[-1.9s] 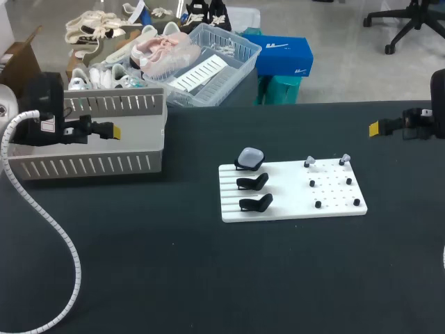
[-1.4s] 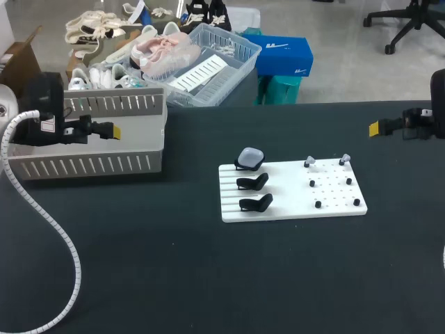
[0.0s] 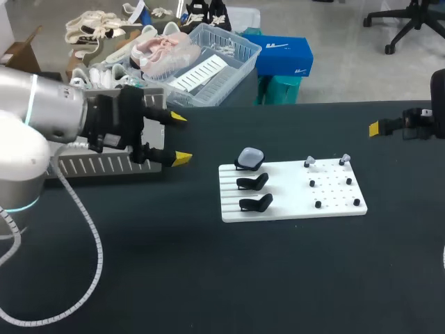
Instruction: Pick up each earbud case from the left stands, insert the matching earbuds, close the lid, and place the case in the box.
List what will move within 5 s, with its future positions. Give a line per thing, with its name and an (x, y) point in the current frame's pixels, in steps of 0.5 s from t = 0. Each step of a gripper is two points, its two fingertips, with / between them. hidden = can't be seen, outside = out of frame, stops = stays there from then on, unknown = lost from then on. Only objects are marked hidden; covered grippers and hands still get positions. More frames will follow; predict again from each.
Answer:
robot's left gripper: (184, 125)/(189, 158) (207, 132)/(211, 160) (218, 139)/(223, 167) (226, 140)/(231, 167) (236, 143)/(243, 169) (240, 145)/(246, 169) (242, 152)/(246, 168) (240, 148)/(246, 170) (240, 146)/(247, 172) (239, 149)/(246, 175) (241, 148)/(247, 169)

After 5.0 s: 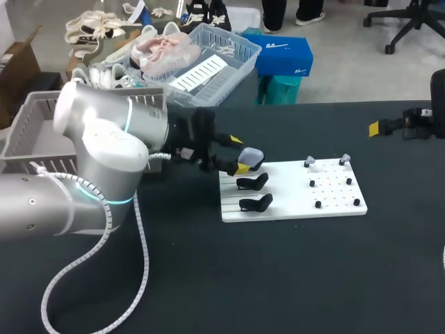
lavender earbud case: (250, 157) (250, 157) (250, 157) (250, 157) (251, 157) (251, 153) (251, 147) (252, 141) (258, 139) (263, 136) (266, 136)
robot's left gripper: (241, 148)/(247, 169) (244, 151)/(249, 169) (242, 151)/(247, 168) (243, 153)/(246, 165) (244, 154)/(247, 165) (245, 156)/(247, 163) (244, 153)/(246, 160) (245, 143)/(247, 150) (248, 141)/(251, 148) (257, 136)/(261, 143) (260, 136)/(264, 144)
robot's right gripper: (373, 132)/(403, 135) (373, 132)/(403, 135) (373, 132)/(403, 135) (373, 132)/(403, 135) (373, 132)/(403, 135) (373, 132)/(403, 135) (373, 132)/(403, 135) (373, 132)/(403, 135) (336, 139)/(365, 135) (289, 141)/(315, 132) (279, 144)/(303, 136)

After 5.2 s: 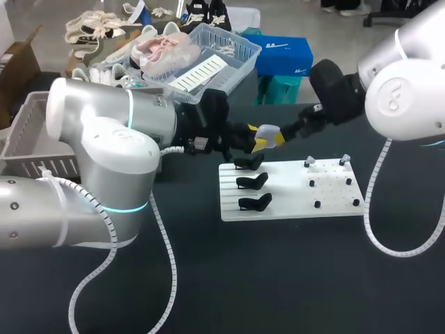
lavender earbud case: (268, 136) (265, 138) (265, 139) (267, 138) (268, 140) (270, 140) (273, 133) (280, 129) (282, 131) stops
robot's left gripper: (261, 136)/(265, 144) (260, 140)/(263, 147) (258, 137)/(262, 145) (260, 138)/(264, 146) (261, 142)/(264, 150) (262, 139)/(264, 147) (268, 135)/(268, 145) (277, 132)/(279, 141) stops
robot's right gripper: (278, 142)/(302, 134) (280, 139)/(304, 131) (277, 141)/(300, 133) (277, 141)/(300, 133) (279, 139)/(303, 130) (285, 136)/(311, 129) (303, 150)/(333, 146) (311, 156)/(341, 148) (314, 154)/(346, 146) (326, 164)/(357, 152) (344, 175)/(376, 161)

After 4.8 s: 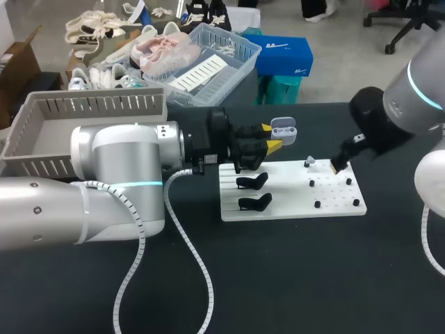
robot's right gripper: (337, 170)/(369, 157) (349, 177)/(379, 162) (345, 168)/(373, 150) (335, 168)/(362, 152) (343, 163)/(355, 155) (345, 164)/(355, 158) (346, 162)/(352, 158) (347, 160)/(351, 157) (345, 156)/(349, 153) (345, 156)/(349, 154) (351, 158)/(356, 156)

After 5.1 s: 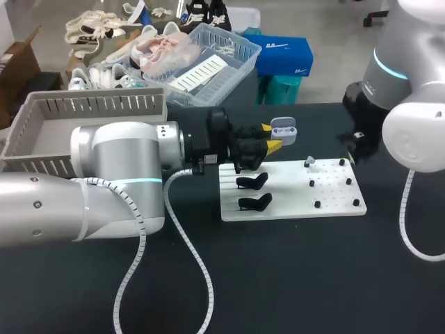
lavender earbud: (350, 159) (360, 154) (355, 149) hidden hidden hidden hidden (291, 129) stops
robot's right gripper: (356, 160)/(361, 158) (358, 160)/(365, 160) (354, 151)/(361, 153) (352, 148)/(358, 151) (330, 136)/(335, 139) (316, 126)/(320, 130) (302, 127)/(306, 131) (290, 124)/(294, 128) (290, 125)/(294, 128) stops

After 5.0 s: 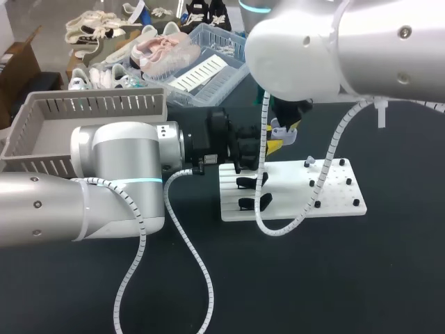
robot's right gripper: (287, 127)/(291, 131) (289, 128)/(292, 131) (288, 131)/(294, 137) (287, 124)/(302, 135) (312, 146)/(345, 155) (317, 153)/(365, 164) (322, 167)/(366, 164) (320, 171)/(355, 161) (319, 172)/(353, 162) (312, 172)/(346, 170) (303, 165)/(330, 167)

